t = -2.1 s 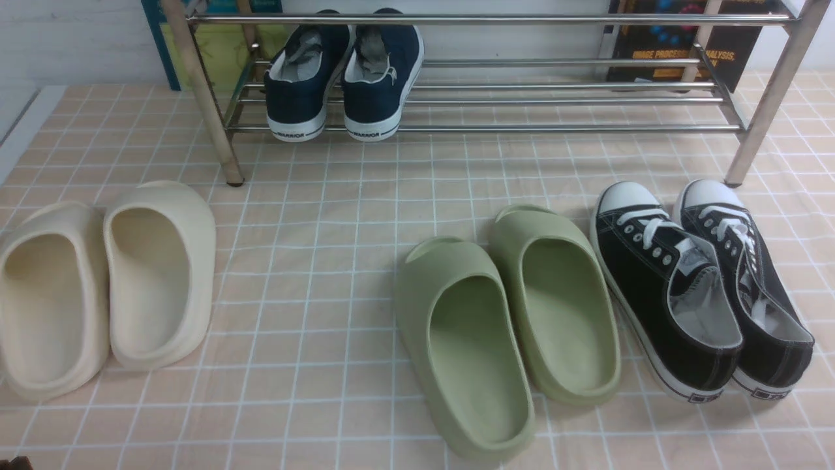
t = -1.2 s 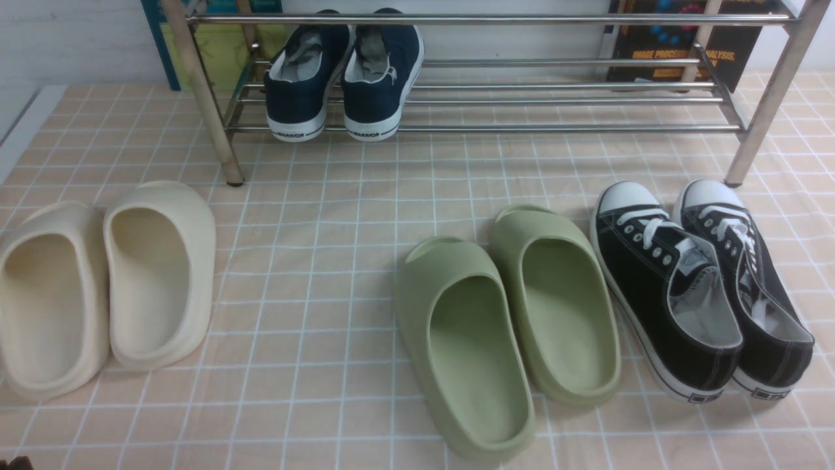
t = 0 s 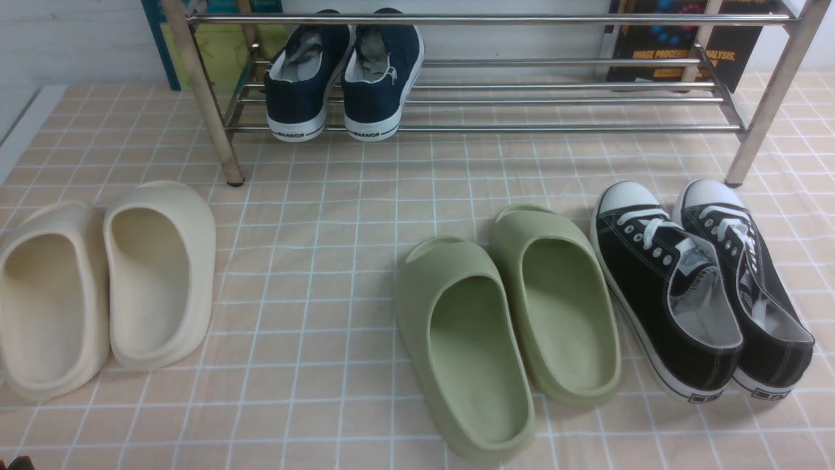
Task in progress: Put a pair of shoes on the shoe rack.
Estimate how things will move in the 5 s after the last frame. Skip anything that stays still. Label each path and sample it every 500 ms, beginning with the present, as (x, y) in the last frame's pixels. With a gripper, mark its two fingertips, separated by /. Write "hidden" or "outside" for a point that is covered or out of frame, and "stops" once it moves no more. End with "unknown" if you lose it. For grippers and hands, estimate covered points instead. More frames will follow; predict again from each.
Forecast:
black canvas sneaker: (665, 291) (665, 291) (665, 291) (665, 291) (665, 291) (665, 291) (665, 291) (674, 254) (665, 176) (618, 132) (587, 101)
robot's right gripper: outside outside outside outside outside (766, 315)/(774, 311) (667, 352)/(701, 334) (683, 340)/(685, 339) (654, 246)/(656, 245) (601, 184)/(603, 183) (571, 151)/(573, 150)

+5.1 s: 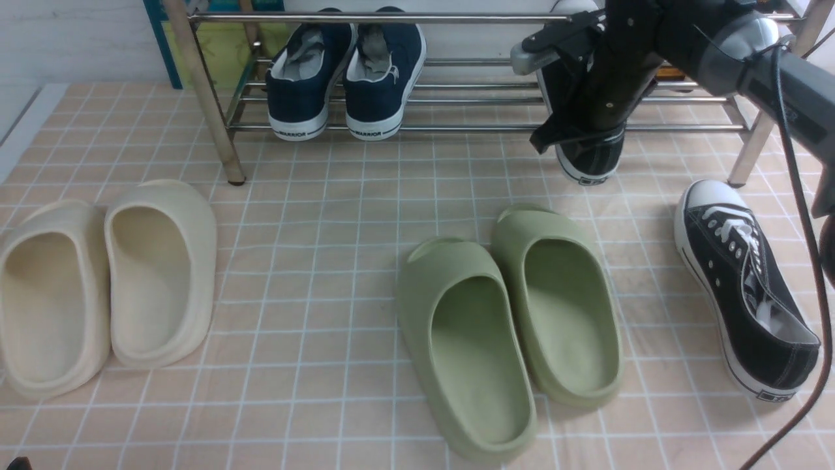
black canvas sneaker: (745, 289) (745, 289) (745, 289) (745, 289) (745, 289) (749, 227) (724, 155) (686, 118) (652, 92) stops
robot's right gripper: (570, 150)/(573, 149) (579, 115)/(619, 95) (664, 169)/(709, 147) (743, 329)/(790, 315) (734, 344)/(745, 341) (749, 264)/(751, 263) (720, 203)/(722, 203) (663, 154)/(665, 153) (635, 123)/(636, 123) (642, 128)/(669, 114) (690, 109)/(717, 100)

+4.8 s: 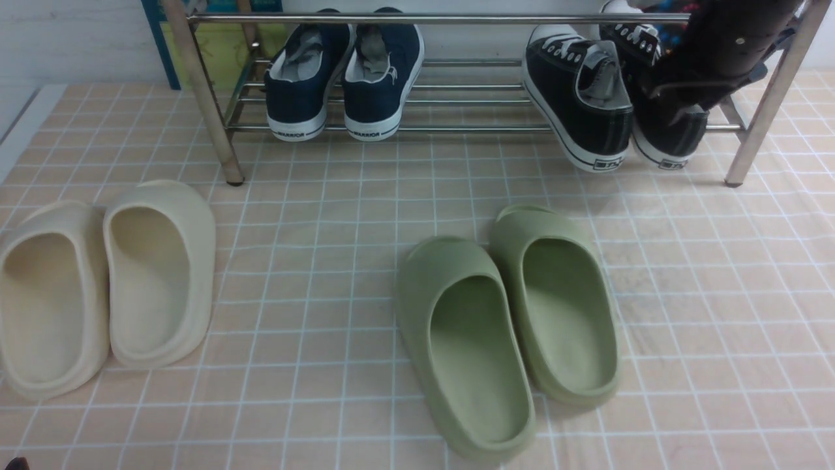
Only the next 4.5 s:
robot's right gripper: (660, 117)/(694, 105) (786, 167)/(799, 163) outside outside outside outside outside stops

